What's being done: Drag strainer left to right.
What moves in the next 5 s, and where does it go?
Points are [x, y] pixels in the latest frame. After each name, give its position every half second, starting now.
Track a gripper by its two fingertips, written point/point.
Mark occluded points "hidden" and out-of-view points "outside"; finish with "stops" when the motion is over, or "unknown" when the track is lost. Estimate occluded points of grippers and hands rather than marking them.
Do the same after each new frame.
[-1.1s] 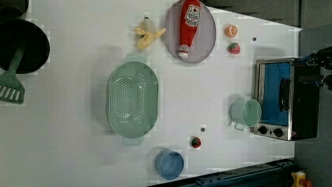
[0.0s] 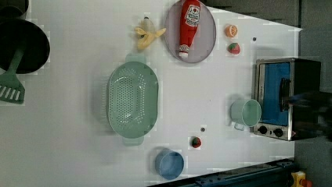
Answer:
green oval strainer: [132, 100] [132, 100] [132, 100] [133, 100] [138, 100] [146, 100] [158, 101] [183, 102] [199, 102] [214, 101] [219, 100]
black robot gripper: [284, 101]/[293, 126] [187, 104]/[204, 129] [142, 105]/[153, 131] [138, 96]/[144, 122] [144, 91]/[148, 115] [154, 88]/[157, 112] [167, 87]/[169, 110] [186, 90]/[187, 113] [200, 90]/[202, 111] [214, 89]/[216, 109] [220, 89]/[226, 108]

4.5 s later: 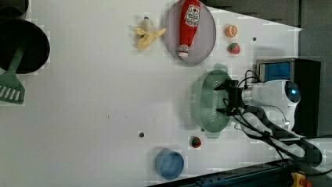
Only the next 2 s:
green oval strainer: [214, 101] [219, 100] [223, 100] stops
black robot gripper: [214, 89]/[216, 110] [220, 89]/[226, 108] [236, 89]/[246, 108] [286, 87]/[298, 111] outside

